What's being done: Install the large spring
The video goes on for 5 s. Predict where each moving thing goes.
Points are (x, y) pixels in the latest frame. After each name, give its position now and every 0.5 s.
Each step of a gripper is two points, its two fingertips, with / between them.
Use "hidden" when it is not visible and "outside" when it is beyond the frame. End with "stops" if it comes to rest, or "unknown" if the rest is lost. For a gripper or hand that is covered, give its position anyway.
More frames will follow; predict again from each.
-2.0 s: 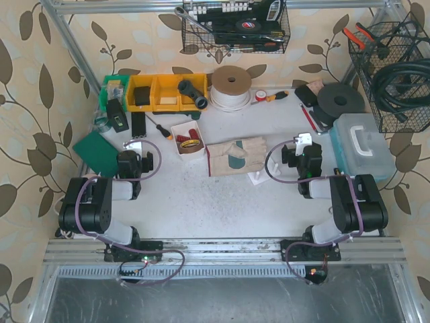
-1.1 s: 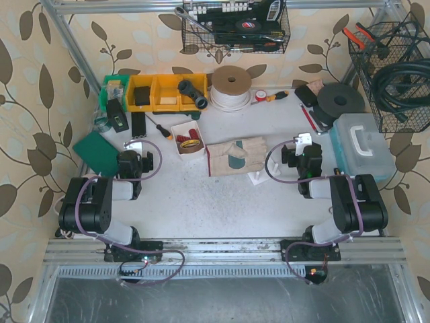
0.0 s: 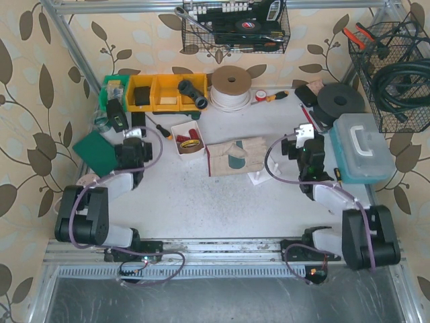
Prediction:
beige work glove: (236, 156) (236, 156) (236, 156) (236, 156) (236, 156) (236, 156) (235, 157) (234, 141) (265, 110) (282, 112) (283, 118)
robot's left gripper: (122, 145)/(144, 144) (102, 142)/(126, 131) (146, 176)/(169, 165) (166, 171)/(190, 166) (174, 163)/(195, 161) (176, 163)/(197, 161) (176, 164)/(196, 162) (176, 165)/(195, 162) (175, 165)/(194, 163) (177, 166)/(196, 164) (179, 165)/(197, 163)
robot's right gripper: (286, 136)/(312, 133) (289, 128)/(309, 134) (242, 159)/(262, 160) (234, 158)/(253, 159) (230, 155)/(249, 157) (230, 155)/(247, 156) (237, 155)/(239, 155) (241, 145)/(243, 145) (270, 106)/(272, 107) (285, 110)/(287, 111) (279, 111)/(298, 122)

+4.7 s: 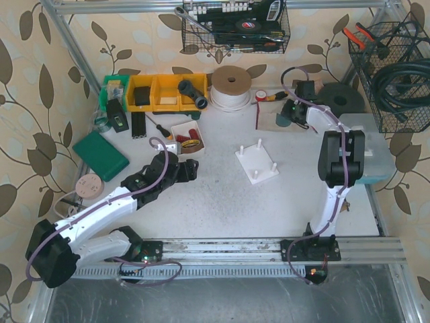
white four-peg base: (257, 162) (257, 162) (257, 162) (257, 162) (257, 162) (255, 163) (253, 171) (252, 174) stops
robot's left gripper: (178, 165)/(197, 163) (178, 165)/(197, 163) (177, 165)/(195, 163) (172, 166)/(190, 163) (171, 167)/(189, 164) (171, 167)/(189, 164) (171, 167)/(189, 164) (170, 168)/(188, 165) (169, 168)/(187, 165) (153, 156)/(176, 146) (164, 147)/(177, 142)
robot's right gripper: (287, 114)/(289, 115) (278, 115)/(295, 125) (267, 152)/(282, 155) (267, 163)/(282, 165) (268, 162)/(278, 162) (271, 164)/(275, 165) (264, 173)/(268, 173) (267, 179)/(270, 181) (255, 177)/(272, 184) (266, 160)/(290, 171) (256, 160)/(279, 167)

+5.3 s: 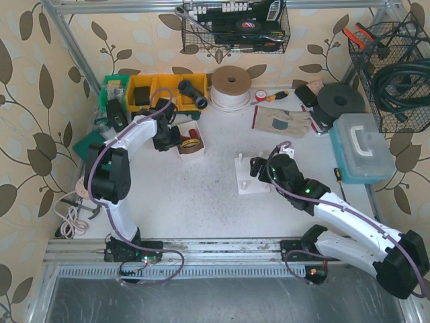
small white box: (188, 140) (188, 142) (189, 151) (198, 177) (196, 179) (196, 179) (196, 179) (197, 179) (201, 178) stops
brown tape roll: (190, 146) (190, 147) (190, 158) (198, 186) (196, 188) (196, 188) (196, 188) (197, 188) (199, 185) (198, 179) (188, 152)
large red spring: (194, 135) (194, 136) (197, 147) (207, 173) (204, 175) (204, 175) (204, 175) (205, 175) (209, 176) stops
red spring: (183, 139) (183, 140) (186, 148) (196, 175) (191, 180) (191, 180) (191, 180) (193, 179) (198, 176) (200, 173) (200, 172)
robot's left gripper: (169, 148)/(180, 145) (175, 144)/(176, 144) (173, 154)/(174, 154) (183, 181)/(184, 181) (176, 178)/(185, 174) (176, 197)/(184, 186) (187, 199)/(195, 187) (190, 200)/(196, 190) (192, 194)/(195, 189) (192, 187)/(195, 182) (181, 159)/(184, 155)

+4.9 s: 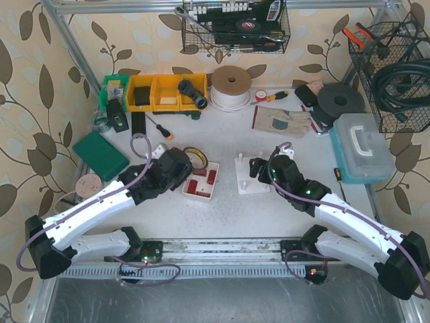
brown tape roll: (194, 159) (171, 145) (156, 147) (156, 149) stops
robot's left gripper: (185, 167)/(189, 163) (161, 141)/(164, 138) (149, 152)/(152, 148) (148, 152)/(152, 147) (141, 163)/(153, 150) (175, 165)/(186, 160) (196, 169)/(205, 167) (204, 177)/(213, 177) (203, 180)/(214, 181) (206, 180)/(213, 180) (205, 176)/(212, 177)
robot's right gripper: (251, 161)/(274, 167) (249, 163)/(272, 168) (245, 161)/(269, 166) (244, 162)/(268, 167) (242, 163)/(266, 165) (233, 165)/(258, 164) (231, 165)/(254, 163) (235, 162)/(257, 162) (235, 162)/(257, 163) (236, 161)/(259, 162) (233, 162)/(254, 163)

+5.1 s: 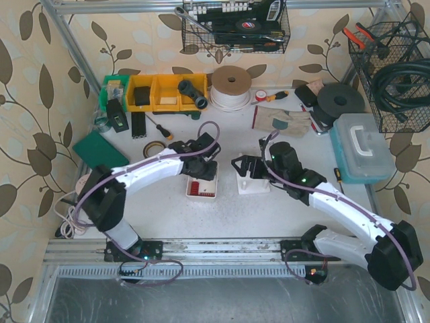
large red spring: hidden (211, 167) (225, 181) (233, 186) (234, 186) (236, 187) (236, 187) (236, 188) (236, 188) (236, 188) (243, 179)
robot's left gripper: (205, 173)/(212, 175) (207, 170)/(212, 172) (224, 186)/(229, 189) (228, 188)/(233, 192) (229, 189)/(234, 192) (230, 191)/(235, 194) (230, 192)/(235, 195) (230, 192)/(235, 195) (230, 192)/(235, 195) (230, 192)/(235, 196) (211, 179)/(225, 188)
robot's right gripper: (233, 162)/(252, 163) (240, 161)/(251, 168) (238, 168)/(248, 175) (231, 178)/(242, 186) (234, 178)/(241, 183) (233, 179)/(241, 185) (232, 181)/(239, 185) (231, 182)/(239, 186) (232, 184)/(238, 187) (233, 184)/(237, 186) (242, 177)/(246, 177)

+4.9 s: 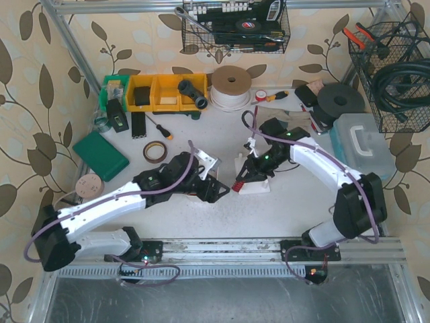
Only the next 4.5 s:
large red spring: (239, 185) (265, 148) hidden hidden hidden hidden hidden hidden hidden hidden
robot's left gripper: (215, 181)/(229, 190) (188, 169)/(205, 173) (177, 168)/(198, 171) stops
robot's right gripper: (238, 179)/(243, 181) (265, 145)/(271, 145) (266, 126)/(272, 126) (262, 150)/(269, 150) (260, 147)/(266, 147) (260, 146)/(266, 145) (260, 146)/(266, 146) (260, 147)/(265, 147) (260, 148)/(266, 148) (259, 150)/(265, 150)

